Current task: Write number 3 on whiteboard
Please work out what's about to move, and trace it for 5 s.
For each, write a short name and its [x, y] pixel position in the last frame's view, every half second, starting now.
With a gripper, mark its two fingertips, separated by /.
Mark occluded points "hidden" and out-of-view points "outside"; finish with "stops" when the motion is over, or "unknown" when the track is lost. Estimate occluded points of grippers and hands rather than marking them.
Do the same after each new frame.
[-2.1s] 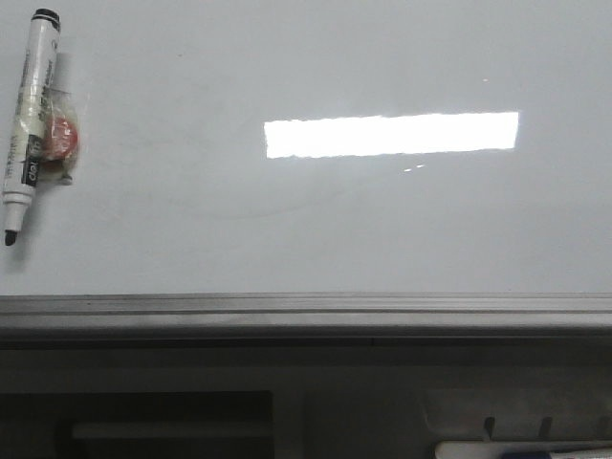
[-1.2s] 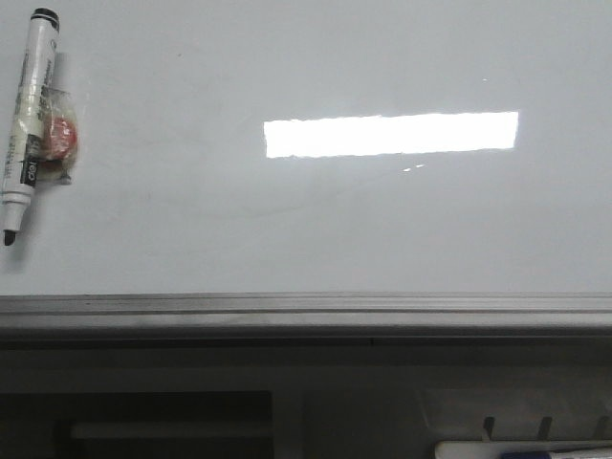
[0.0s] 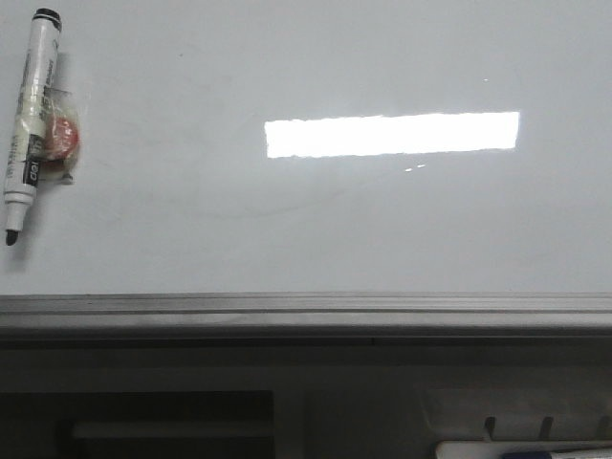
white marker with taped red magnet: [31, 126] [31, 126] [31, 126] [31, 126] [31, 126] [31, 126] [31, 126] [41, 127] [53, 127] [100, 117] [156, 99]
left gripper: outside outside outside outside outside outside outside outside [43, 172]/[72, 186] [78, 161]/[103, 189] [120, 143]/[139, 188]

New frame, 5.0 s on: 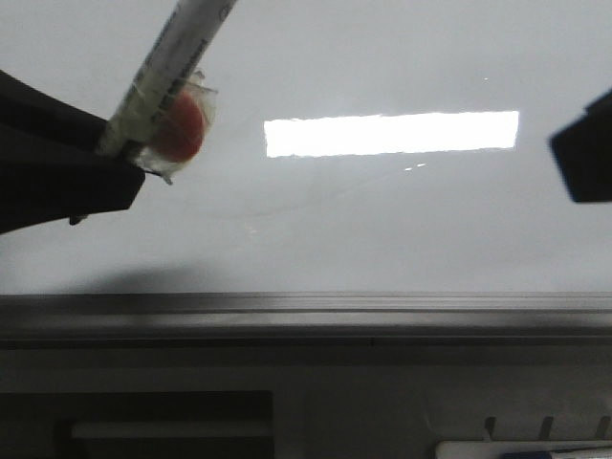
white marker with taped red magnet: [156, 99] [245, 200] [255, 194] [257, 194] [260, 197] [264, 169] [259, 4] [262, 0] [266, 15] [268, 51] [258, 109]
left gripper: [120, 143]/[139, 188] [199, 229]/[214, 275] [212, 219]/[228, 268] [213, 208]/[231, 273] [189, 166]/[216, 252] [91, 50]/[135, 130] [34, 11]/[71, 71] [35, 11]/[69, 71] [35, 11]/[69, 71] [36, 12]/[69, 71] [38, 16]/[71, 76]
right gripper: [560, 170]/[588, 120] [295, 170]/[304, 143] [259, 194]/[274, 168] [258, 199]/[274, 173] [271, 195]/[285, 173] [282, 207]/[295, 185] outside outside outside [279, 31]/[311, 23] [262, 91]/[300, 83]

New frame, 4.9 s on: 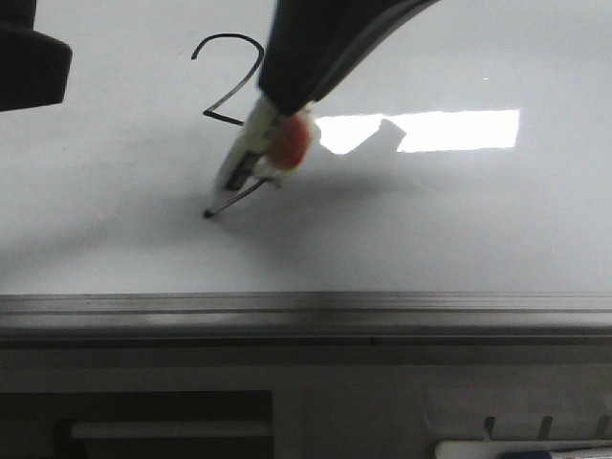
white marker with taped red magnet: [273, 116] [202, 83] [178, 90] [154, 98] [153, 89] [55, 78] [33, 96] [44, 110] [49, 123] [48, 125] [51, 129]
left gripper: [36, 13]/[70, 73] [43, 27]/[76, 88] [83, 83]/[120, 143] [122, 139]/[164, 198] [113, 139]/[158, 187] [53, 134]/[91, 150] [31, 146]/[69, 168] [26, 95]/[79, 179] [27, 82]/[83, 188] [28, 82]/[83, 189] outside
right gripper: [276, 102]/[311, 93] [207, 48]/[257, 45] [182, 55]/[239, 52] [158, 63]/[220, 59] [81, 62]/[225, 34] outside outside outside outside outside outside

